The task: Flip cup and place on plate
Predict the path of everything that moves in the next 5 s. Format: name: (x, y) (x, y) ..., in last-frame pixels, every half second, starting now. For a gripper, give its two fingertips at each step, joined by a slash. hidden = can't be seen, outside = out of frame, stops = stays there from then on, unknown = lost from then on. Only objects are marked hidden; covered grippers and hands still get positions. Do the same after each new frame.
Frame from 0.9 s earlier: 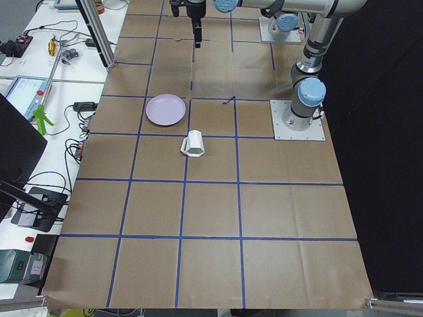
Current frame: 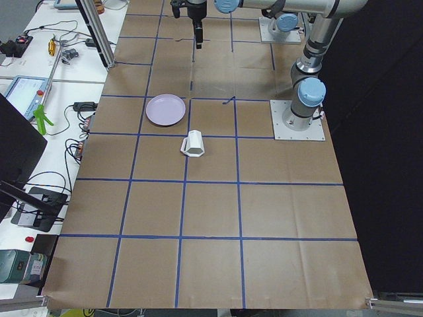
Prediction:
black robot gripper: (199, 46)/(199, 49) (190, 73)/(190, 77) (183, 100)/(183, 104) (186, 124)/(186, 129) (188, 148)/(188, 154) (186, 142)/(186, 149) (188, 139)/(188, 145) (191, 140)/(191, 146) (193, 141)/(193, 145) (193, 138)/(193, 141) (193, 133)/(193, 136)

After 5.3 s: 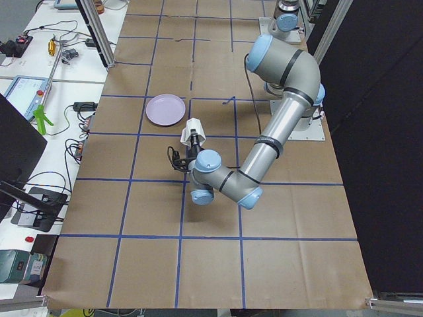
white faceted cup: (193, 133) (189, 120) (184, 107) (176, 88) (167, 71) (167, 87) (168, 95) (168, 100) (168, 104) stops
black robot gripper: (193, 129)/(193, 133) (189, 116)/(189, 119) (184, 102)/(184, 105) (176, 80)/(176, 83) (167, 61)/(167, 63) (167, 77)/(167, 79) (167, 86)/(167, 88) (166, 90)/(166, 93) (166, 95)/(166, 98) (176, 81)/(176, 84) (187, 64)/(187, 67)

